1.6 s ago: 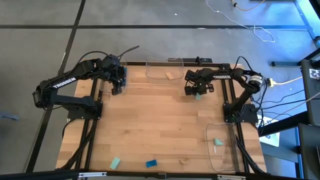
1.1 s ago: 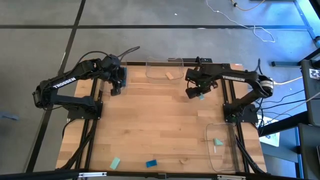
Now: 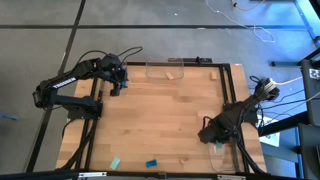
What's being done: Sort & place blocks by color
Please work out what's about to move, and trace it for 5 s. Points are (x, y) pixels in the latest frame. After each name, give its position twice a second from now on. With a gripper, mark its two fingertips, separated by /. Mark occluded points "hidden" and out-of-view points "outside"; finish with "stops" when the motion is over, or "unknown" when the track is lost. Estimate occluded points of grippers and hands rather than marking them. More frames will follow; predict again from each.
mint green rectangular block: (219, 144) (216, 147) (213, 150) stops
robot's left gripper: (129, 81)/(128, 87) (129, 80)/(129, 86) (129, 81)/(128, 87) (126, 84)/(125, 90) (114, 97)/(116, 102) (108, 115)/(113, 119) (112, 132)/(116, 137) (113, 159)/(117, 163) (112, 162)/(116, 166) (112, 160)/(117, 164) (115, 162)/(120, 166)
robot's right gripper: (216, 143)/(221, 143) (213, 149)/(218, 149) (210, 150)/(219, 150) (215, 136)/(225, 137) (200, 110)/(208, 107) (199, 106)/(205, 100) (197, 103)/(203, 96) stops

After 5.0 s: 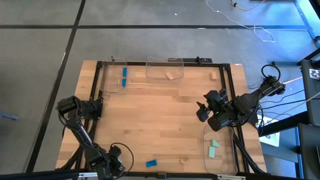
mint green rectangular block: hidden hidden hidden (142, 123) (145, 119) (146, 118) (148, 118) (149, 118) (150, 117) (151, 116) (163, 103)
robot's left gripper: (115, 162)/(120, 166) (114, 150)/(117, 153) (126, 134)/(129, 137) (142, 124)/(142, 127) (148, 119)/(146, 122) (149, 117)/(148, 120) (152, 118)/(150, 121) (153, 117)/(151, 120) (153, 116)/(151, 119) (153, 112)/(151, 116) (149, 102)/(148, 107)
robot's right gripper: (197, 102)/(203, 96) (196, 103)/(203, 96) (196, 103)/(202, 96) (185, 107)/(186, 98) (167, 117)/(164, 109) (157, 119)/(154, 112) (153, 120)/(150, 113) (151, 122)/(147, 115) (150, 120)/(147, 116) (150, 119)/(148, 114) (160, 105)/(160, 100)

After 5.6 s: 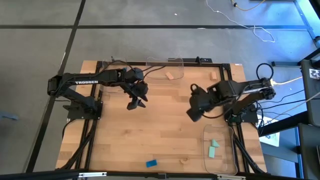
robot's left gripper: (148, 101)/(146, 107) (148, 101)/(146, 107) (147, 102)/(146, 107) (147, 102)/(146, 107) (145, 102)/(144, 107) (144, 104)/(142, 109) (144, 106)/(141, 111) (144, 106)/(141, 111) (143, 106)/(141, 111) (142, 105)/(139, 110) (135, 96)/(133, 102)
robot's right gripper: (195, 111)/(199, 108) (216, 135)/(219, 132) (217, 140)/(220, 137) (216, 140)/(220, 135) (208, 142)/(212, 136) (189, 158)/(189, 150) (188, 168)/(187, 160) (187, 166)/(185, 159) (183, 159)/(183, 157) (176, 147)/(176, 144) (170, 118)/(170, 115)

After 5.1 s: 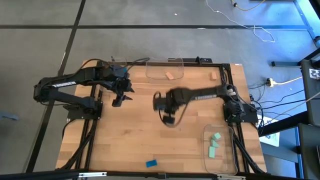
robot's left gripper: (134, 93)/(133, 99) (134, 85)/(133, 92) (132, 79)/(132, 85) (130, 76)/(131, 82) (130, 76)/(131, 82) (130, 76)/(131, 82) (130, 76)/(131, 82) (130, 76)/(131, 82) (130, 76)/(131, 82) (130, 76)/(131, 82) (136, 87)/(136, 93)
robot's right gripper: (169, 110)/(169, 107) (166, 73)/(167, 71) (173, 67)/(174, 66) (173, 71)/(174, 69) (172, 70)/(173, 68) (171, 71)/(173, 69) (174, 68)/(178, 65) (194, 61)/(199, 58) (207, 70)/(211, 68) (210, 74)/(214, 72) (209, 62)/(214, 60)

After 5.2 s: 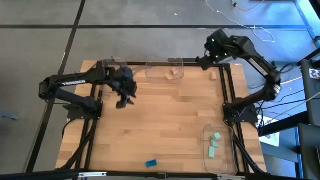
robot's left gripper: (136, 98)/(135, 104) (134, 122)/(132, 129) (142, 148)/(141, 155) (144, 151)/(141, 158) (150, 161)/(144, 166) (152, 163)/(146, 166) (150, 164)/(144, 167) (152, 163)/(146, 166) (153, 166)/(148, 170) (151, 165)/(148, 168) (153, 158)/(152, 159)
robot's right gripper: (204, 61)/(208, 58) (193, 69)/(195, 63) (190, 75)/(191, 68) stops

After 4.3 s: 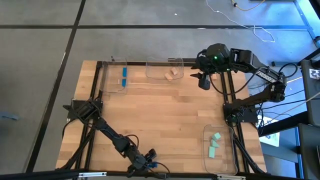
blue arch block: (152, 165) (152, 157) hidden hidden hidden hidden hidden (115, 75) (116, 81) stops
robot's left gripper: (152, 165)/(147, 169) (151, 161)/(150, 162) (156, 151)/(156, 151) (158, 125)/(158, 126) (144, 90)/(144, 90) (122, 72)/(122, 72) (118, 71)/(118, 72) (120, 74)/(121, 75) (120, 74)/(121, 75) (122, 69)/(123, 70) (129, 66)/(130, 67)
robot's right gripper: (190, 75)/(191, 69) (190, 75)/(191, 69) (190, 75)/(191, 69) (190, 75)/(191, 69) (190, 82)/(189, 76) (186, 87)/(185, 81) (184, 87)/(183, 81) (184, 87)/(183, 81) (184, 88)/(184, 82) (196, 65)/(202, 64) (207, 67)/(212, 66)

